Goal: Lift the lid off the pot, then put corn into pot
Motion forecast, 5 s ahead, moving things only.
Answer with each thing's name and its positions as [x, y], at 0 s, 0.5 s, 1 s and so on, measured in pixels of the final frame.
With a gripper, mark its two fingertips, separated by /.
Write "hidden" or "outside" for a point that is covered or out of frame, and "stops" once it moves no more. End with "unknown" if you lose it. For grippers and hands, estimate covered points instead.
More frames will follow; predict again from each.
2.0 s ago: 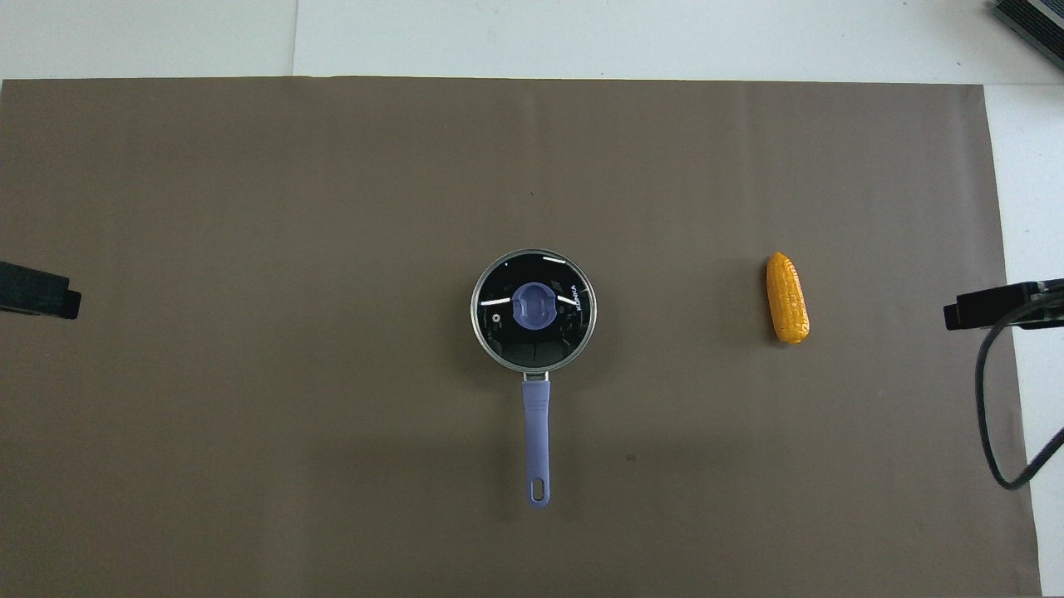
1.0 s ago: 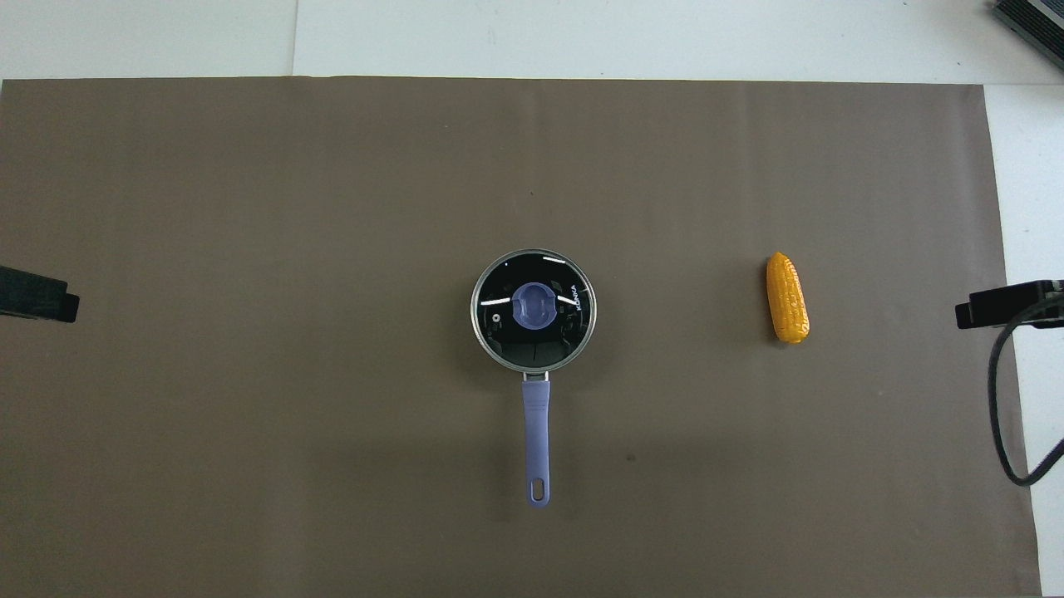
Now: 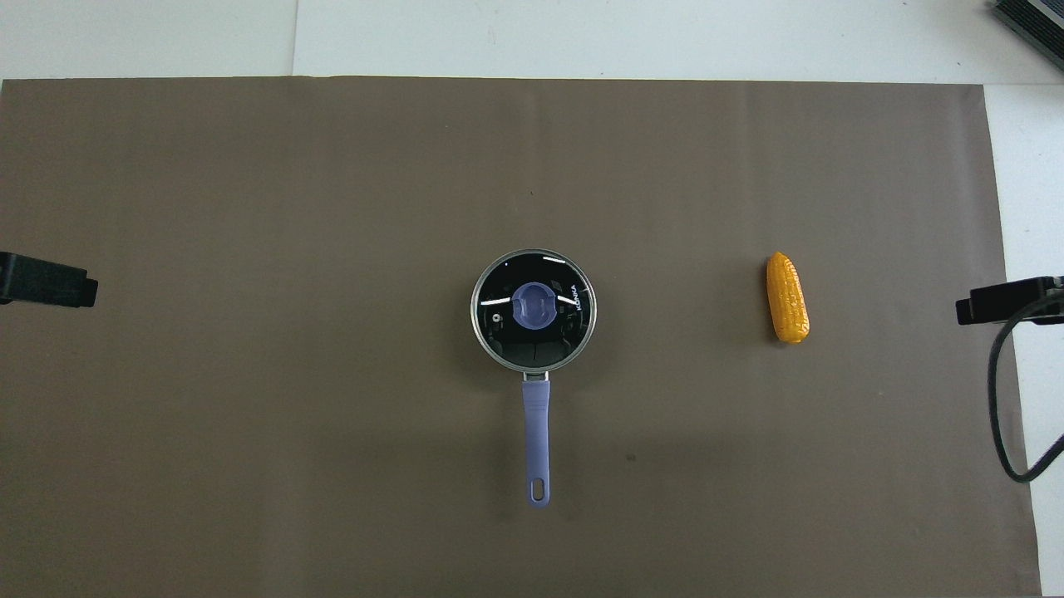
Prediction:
glass lid with blue knob: [534, 311] [534, 311] [534, 311] [534, 311] [534, 311] [534, 311] [534, 311] [534, 311] [532, 309] [510, 298] [426, 288]
yellow corn cob: [786, 297] [786, 297] [786, 297] [786, 297] [786, 297] [786, 297] [786, 297] [786, 297] [805, 272] [816, 249] [727, 265]
robot's left gripper: [83, 292]/outside [148, 286]/[40, 266] [250, 272]/[152, 251] [398, 272]/[312, 259] [521, 294]/[448, 288] [555, 290]/[488, 291] [573, 306]/[509, 308] [558, 310]/[512, 314] [549, 311]/[515, 315] [541, 302]/[505, 306] [438, 285]/[400, 285]
robot's right gripper: [1060, 309]/[965, 312] [1053, 308]/[958, 312] [1053, 310]/[958, 314] [1047, 307]/[953, 311] [943, 296]/[867, 300] [844, 279]/[782, 285] [814, 290]/[758, 296] [799, 286]/[761, 290] [804, 268]/[779, 271] [841, 234]/[813, 237] [725, 258]/[696, 259]

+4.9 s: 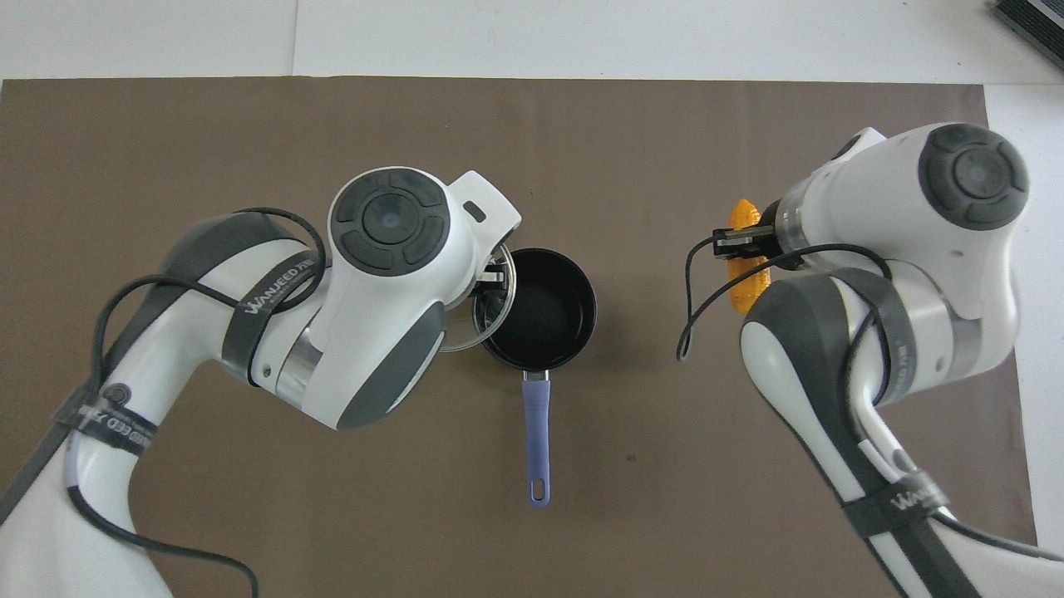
glass lid with blue knob: [452, 289] [317, 284] [232, 291] [203, 295] stops
yellow corn cob: [750, 259] [633, 290] [560, 308] [532, 315] stops
robot's left gripper: [467, 286]/[428, 286] [327, 287]/[290, 285] [235, 297]/[200, 295] [207, 298]/[177, 295] [213, 305]/[178, 300] [195, 286]/[139, 275] [129, 242]/[54, 223] [56, 252]/outside [44, 269]/outside [49, 273]/outside [56, 276]/outside
robot's right gripper: [758, 247]/[729, 249] [643, 281]/[615, 280] [560, 305]/[534, 303] [546, 300]/[521, 299] [546, 304]/[521, 303] [547, 306]/[522, 305] [557, 307]/[513, 306] [581, 294]/[516, 294] [696, 248]/[621, 242] [841, 254]/[758, 259] [921, 299]/[836, 303]

